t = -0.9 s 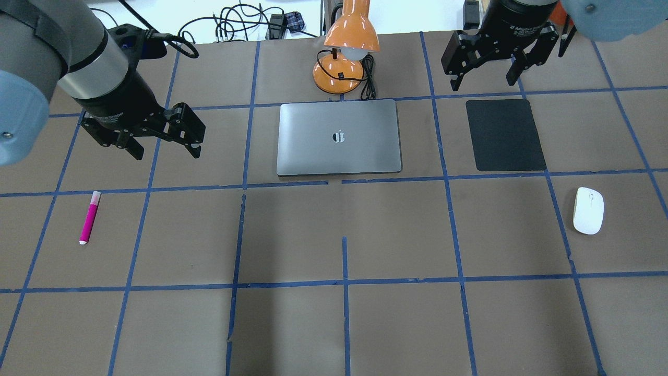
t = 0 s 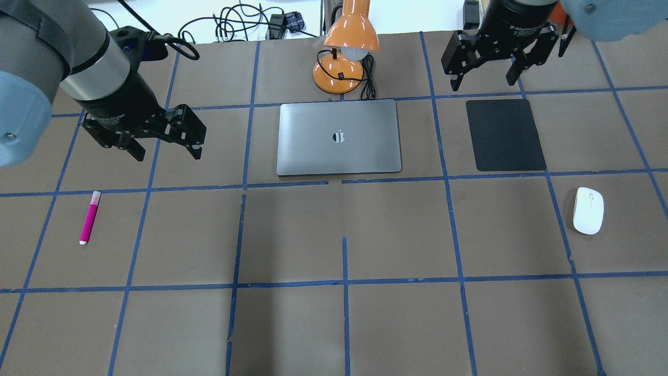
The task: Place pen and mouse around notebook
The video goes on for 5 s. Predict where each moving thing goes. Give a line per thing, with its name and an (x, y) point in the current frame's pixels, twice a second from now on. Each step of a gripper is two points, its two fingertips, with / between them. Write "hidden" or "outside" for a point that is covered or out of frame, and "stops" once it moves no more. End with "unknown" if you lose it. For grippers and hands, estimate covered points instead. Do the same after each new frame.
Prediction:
pink marker pen: (90, 217) (90, 217) (90, 217) (90, 217) (90, 217) (90, 217) (90, 217) (90, 217) (87, 211) (83, 203) (105, 178)
white computer mouse: (589, 210) (589, 210) (589, 210) (589, 210) (589, 210) (589, 210) (589, 210) (596, 208) (566, 179) (529, 146) (509, 132)
robot's left gripper: (147, 157)/(199, 156) (135, 157)/(186, 153) (86, 160)/(138, 152) (32, 179)/(79, 172) (32, 200)/(73, 197) (52, 211)/(89, 207) (63, 215)/(97, 211) (73, 218)/(102, 215) (85, 220)/(99, 219) (82, 217)/(88, 216) (95, 176)/(102, 175)
robot's right gripper: (456, 88)/(507, 83) (500, 95)/(548, 90) (561, 123)/(604, 122) (568, 152)/(607, 154) (569, 182)/(609, 188) (568, 205)/(608, 212) (568, 209)/(607, 216) (577, 207)/(603, 212) (565, 170)/(591, 173) (508, 131)/(532, 131) (492, 132)/(516, 133)

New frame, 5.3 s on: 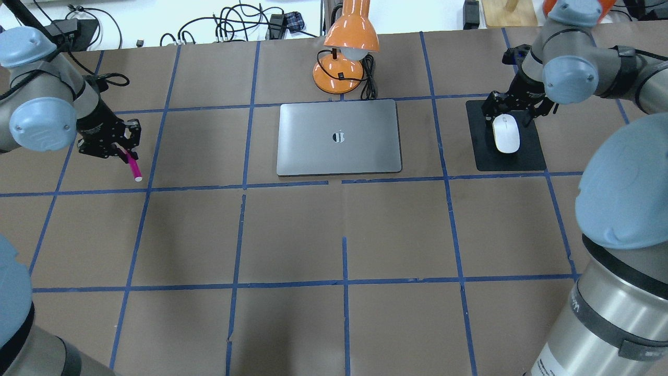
pink marker pen: (128, 156) (199, 149) (274, 161) (304, 175) (325, 190) (337, 204) (340, 207) stops
robot's left gripper: (130, 161)/(136, 158) (199, 154)/(204, 150) (273, 165)/(277, 159) (315, 185)/(317, 179) (330, 204)/(332, 198) (337, 210)/(338, 204) (340, 213)/(341, 207) (337, 218)/(342, 195) (311, 200)/(330, 170) (261, 172)/(291, 147) (195, 139)/(238, 125)
robot's right gripper: (490, 125)/(521, 125) (491, 91)/(530, 89) (470, 90)/(516, 83) (456, 102)/(505, 97) (448, 104)/(498, 101) (448, 106)/(497, 103) (456, 110)/(506, 105) stops

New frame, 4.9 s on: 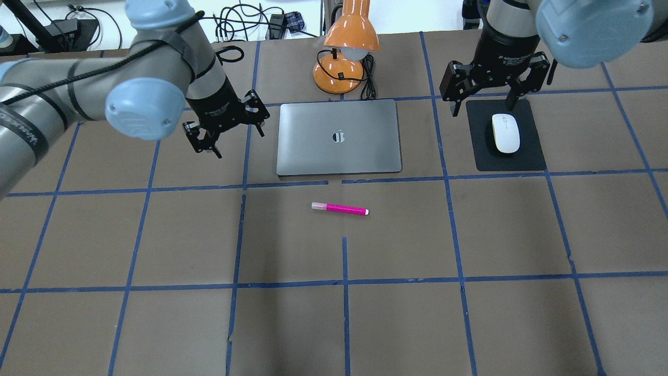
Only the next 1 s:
robot's left gripper: (214, 150)/(254, 132) (158, 128)/(207, 120) (138, 135)/(190, 129)

